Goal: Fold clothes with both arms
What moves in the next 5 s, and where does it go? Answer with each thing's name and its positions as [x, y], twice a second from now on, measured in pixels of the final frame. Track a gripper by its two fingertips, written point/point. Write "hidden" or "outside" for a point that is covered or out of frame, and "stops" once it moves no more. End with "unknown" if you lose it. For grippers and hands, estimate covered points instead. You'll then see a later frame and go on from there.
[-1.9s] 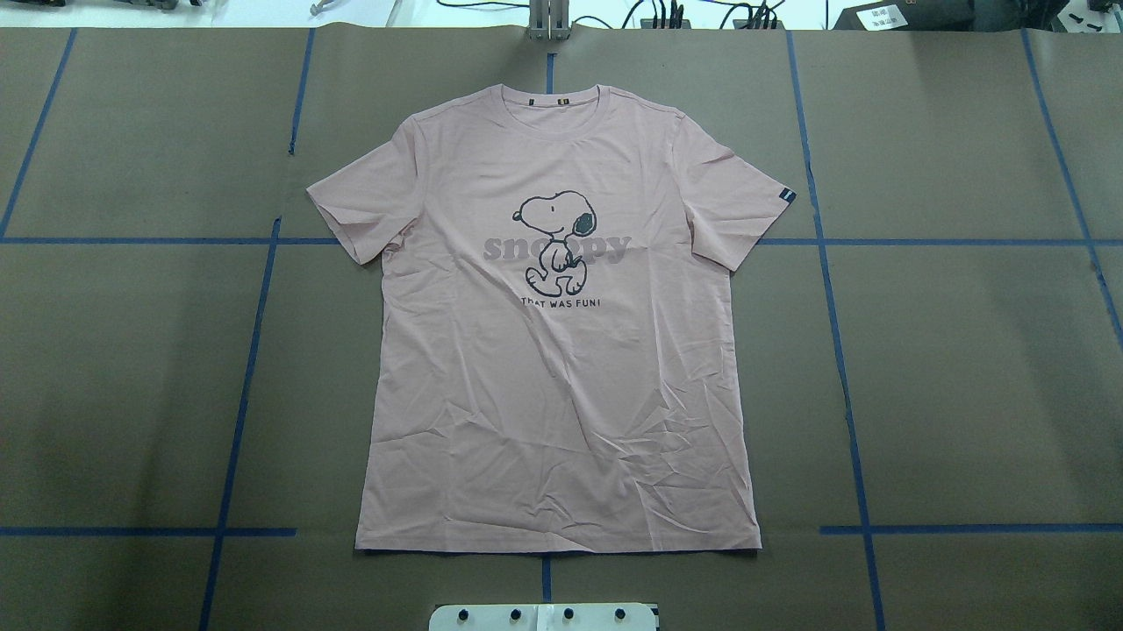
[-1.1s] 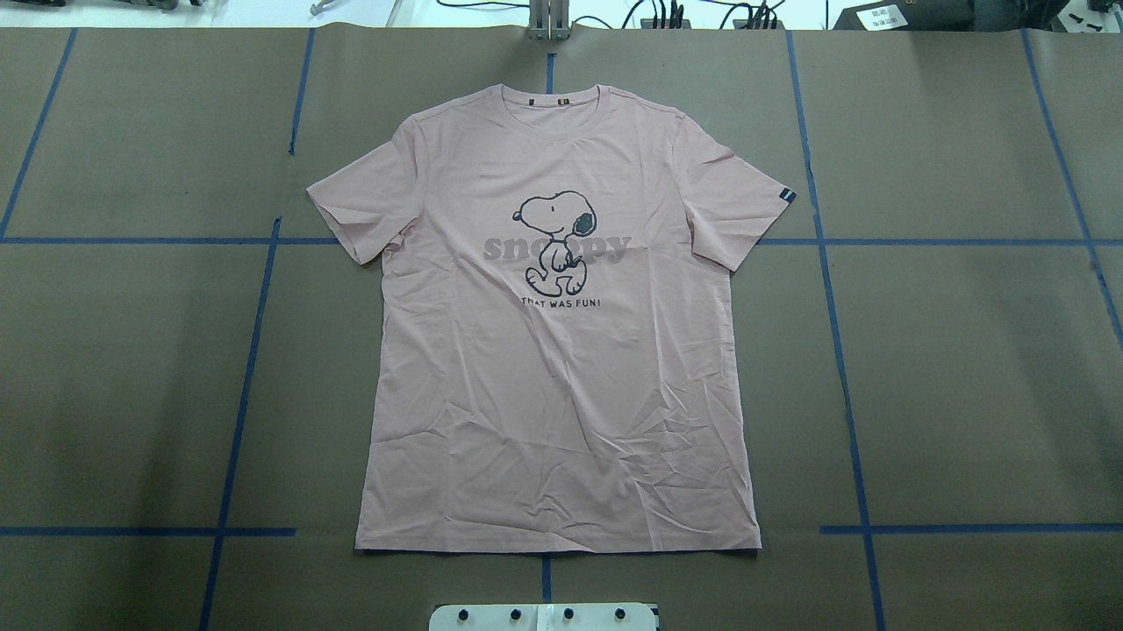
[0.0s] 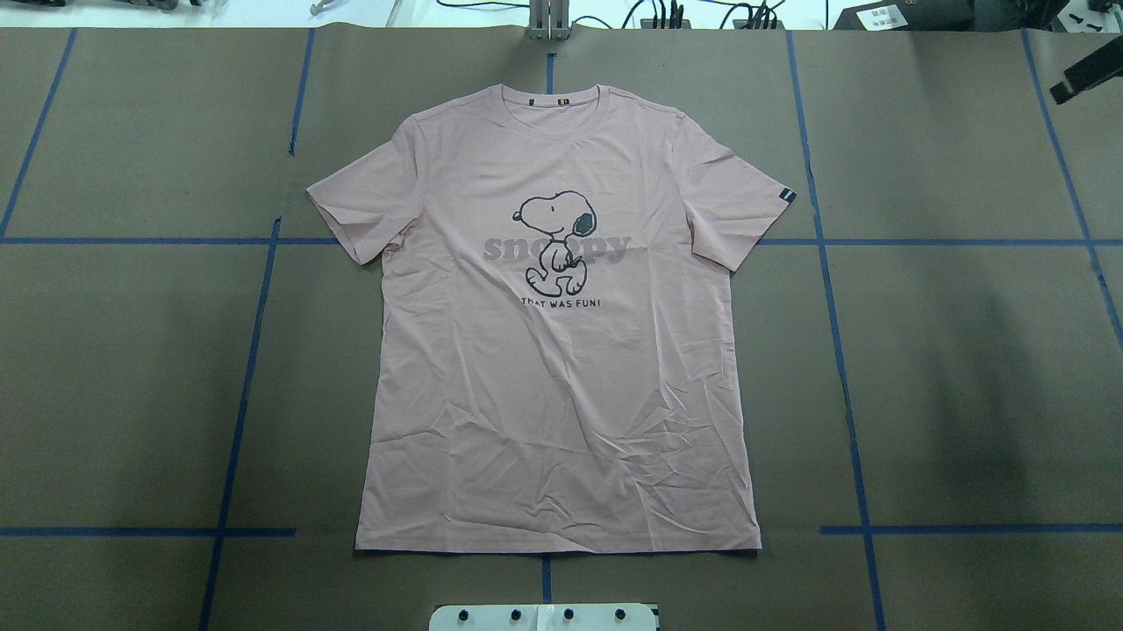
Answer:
robot's right gripper: [1056, 99]/[1120, 73] [863, 112]/[922, 100] [787, 155]/[820, 153] [770, 184]/[797, 182] [775, 189]/[801, 188] [773, 196]/[799, 194] [776, 196]/[797, 195] [773, 185]/[774, 185] [704, 163]/[706, 163] [631, 180]/[633, 181] [602, 181]/[638, 181]

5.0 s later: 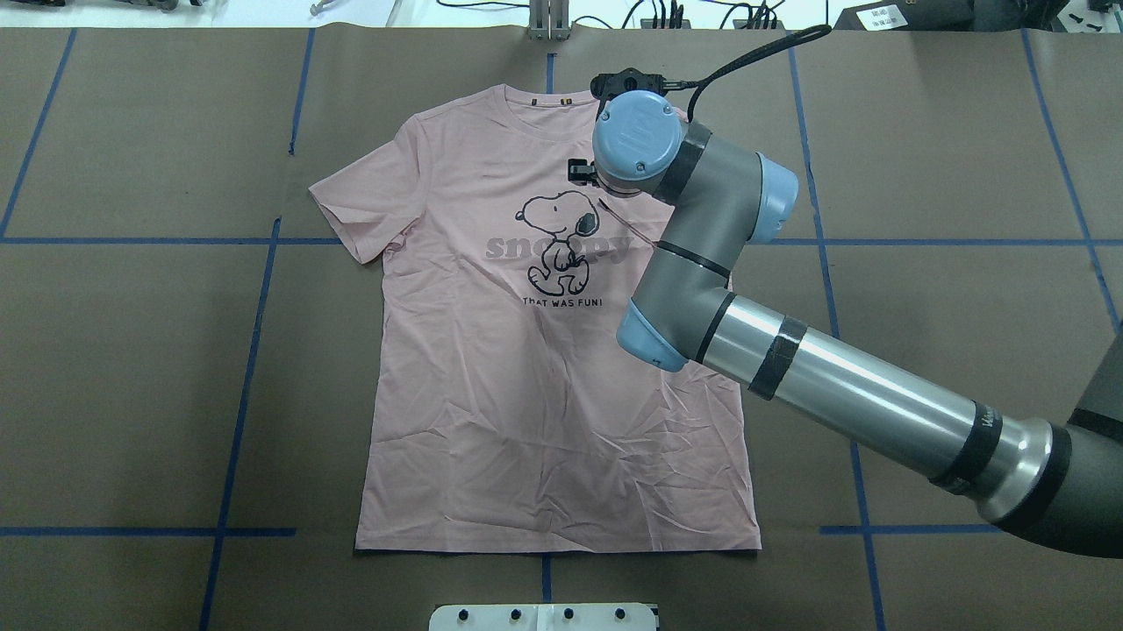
robot's left gripper: outside [14, 68]/[69, 97] [194, 122]/[246, 127] [270, 165]/[315, 166] [299, 187]/[338, 187] [305, 189]/[340, 189] [313, 188]/[335, 188] [330, 184]/[331, 184] [383, 151]/[385, 151] [441, 156]/[443, 156] [456, 170]/[478, 168]
robot's right gripper: [600, 179]/[640, 179] [654, 109]/[717, 104] [832, 77]/[891, 65] [875, 83]/[934, 70] stops

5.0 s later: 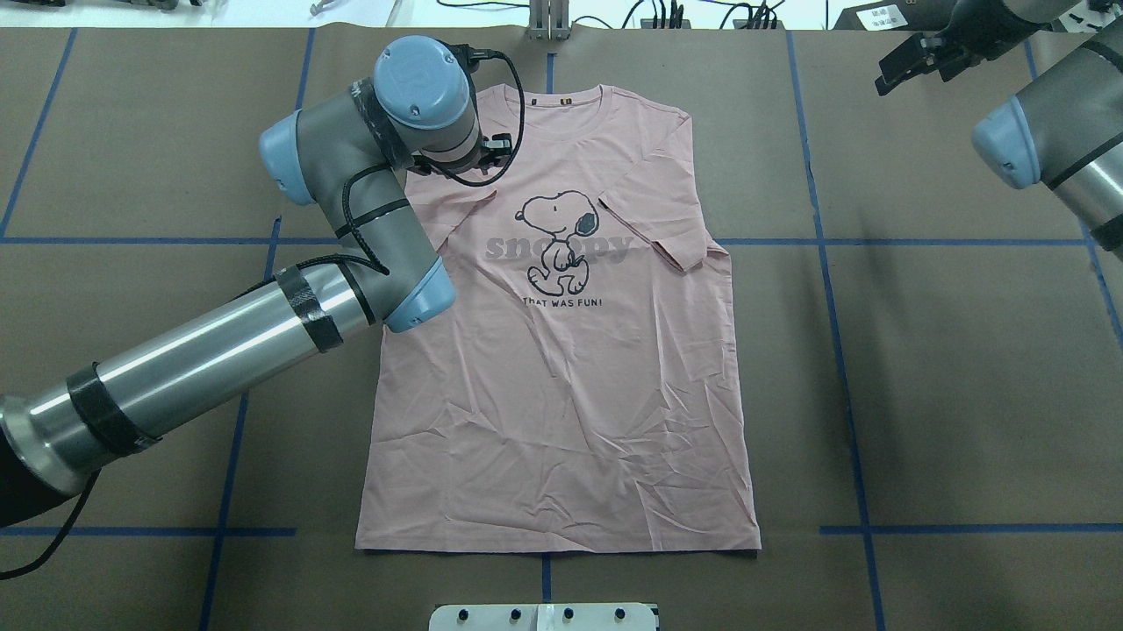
robot's left gripper: [455, 170]/[481, 168] [429, 177]/[493, 175] [389, 248]/[454, 249] [372, 390]/[439, 389] [351, 503]/[409, 500] [348, 519]/[393, 516] [354, 522]/[395, 520] [359, 528]/[396, 526] [380, 535]/[382, 535] [391, 537]/[392, 537] [403, 537]/[404, 537]
robot's right gripper: [879, 89]/[938, 76] [838, 124]/[896, 112] [733, 266]/[797, 264] [676, 440]/[742, 443] [677, 472]/[745, 474] [677, 472]/[746, 474] [677, 472]/[745, 474] [677, 472]/[746, 474] [678, 472]/[745, 473] [695, 488]/[749, 492] [712, 509]/[762, 514]

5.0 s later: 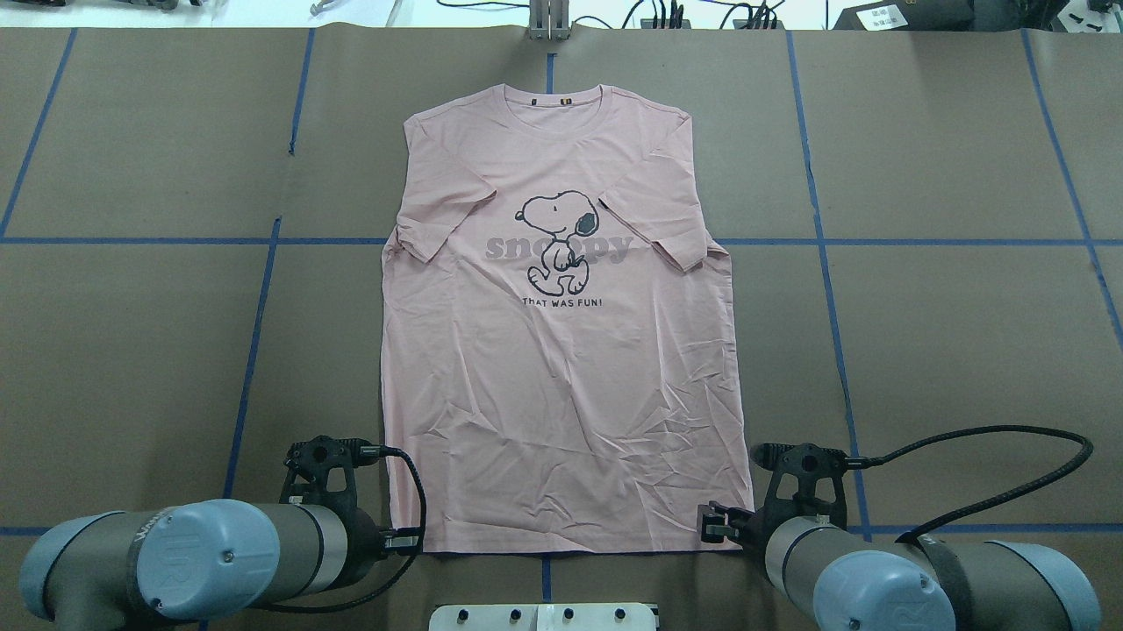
pink Snoopy T-shirt: [560, 331] [560, 331] [560, 331] [560, 331] [560, 331] [560, 365] [560, 385] [552, 308] [546, 295] [546, 286] [547, 286]
robot's left gripper: [403, 537]/[404, 537] [407, 537]/[408, 537] [411, 537]/[413, 537] [414, 537]/[415, 537] [415, 536]/[417, 536] [382, 552]/[384, 552] [342, 495]/[345, 495] [332, 285]/[334, 285] [357, 196]/[359, 196] [366, 179]/[368, 179] [371, 195]/[373, 196]
robot's right gripper: [713, 510]/[763, 514] [719, 517]/[768, 521] [719, 527]/[766, 531] [732, 529]/[760, 533] [743, 531]/[743, 531] [770, 541]/[771, 541] [804, 507]/[805, 507] [764, 316]/[765, 317] [710, 213]/[711, 214] [697, 179]/[698, 179] [704, 186]/[704, 186]

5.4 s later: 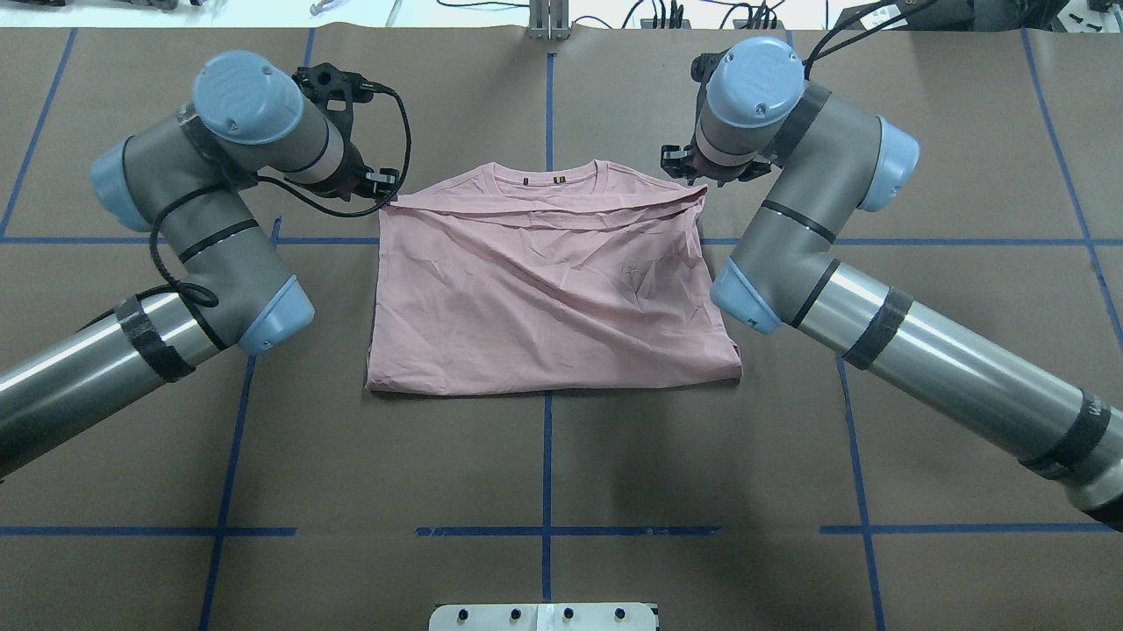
pink Snoopy T-shirt: [547, 286] [547, 286] [547, 286] [547, 286] [547, 285] [547, 284] [530, 274] [482, 255] [423, 221] stops
robot's left gripper: [355, 196]/[385, 199] [316, 253]/[379, 261] [354, 361]/[400, 361] [361, 380]/[401, 379] [374, 383]/[391, 382] [379, 377]/[380, 377] [321, 294]/[322, 294] [275, 160]/[276, 160] [261, 109]/[275, 113] [222, 93]/[274, 112] [219, 92]/[275, 113]
robot's right gripper: [694, 181]/[716, 182] [704, 170]/[767, 167] [711, 171]/[774, 167] [711, 171]/[774, 168] [711, 172]/[775, 168] [711, 172]/[775, 168] [713, 172]/[776, 168] [715, 172]/[779, 168] [715, 171]/[779, 168] [647, 174]/[706, 181] [553, 193]/[591, 204]

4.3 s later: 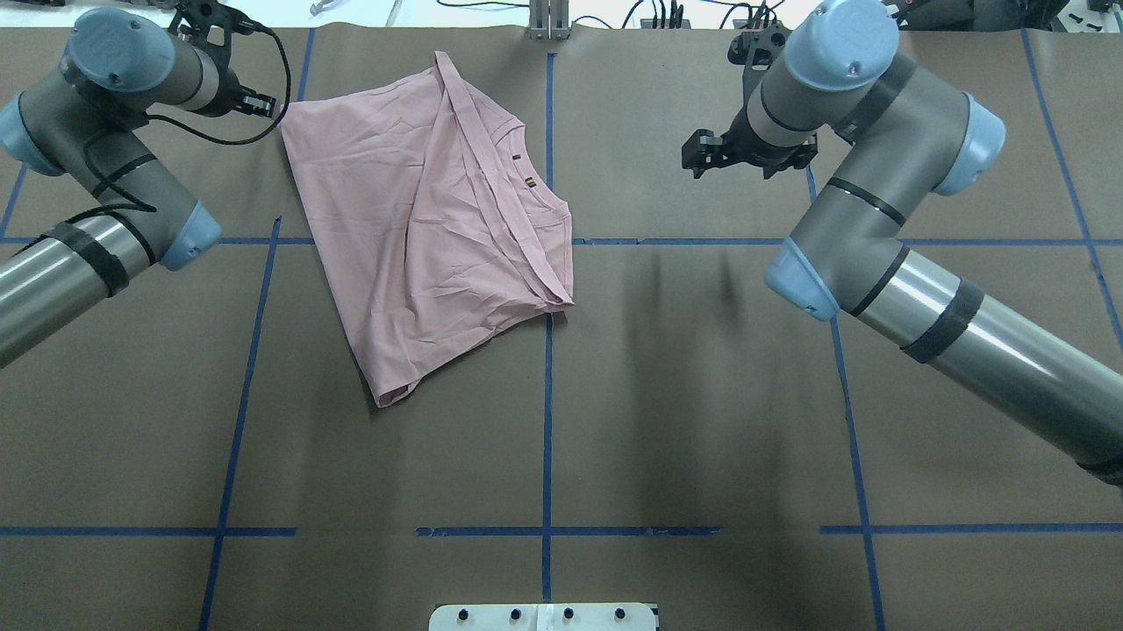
robot's right gripper: [678, 173]/[741, 176] [573, 186]/[615, 197] [542, 209]/[576, 219] [543, 231]/[577, 238] [551, 237]/[577, 243] [562, 240]/[566, 241] [562, 237]/[562, 237] [551, 235]/[575, 240] [555, 238]/[576, 242] [558, 241]/[577, 245] [565, 242]/[566, 242]

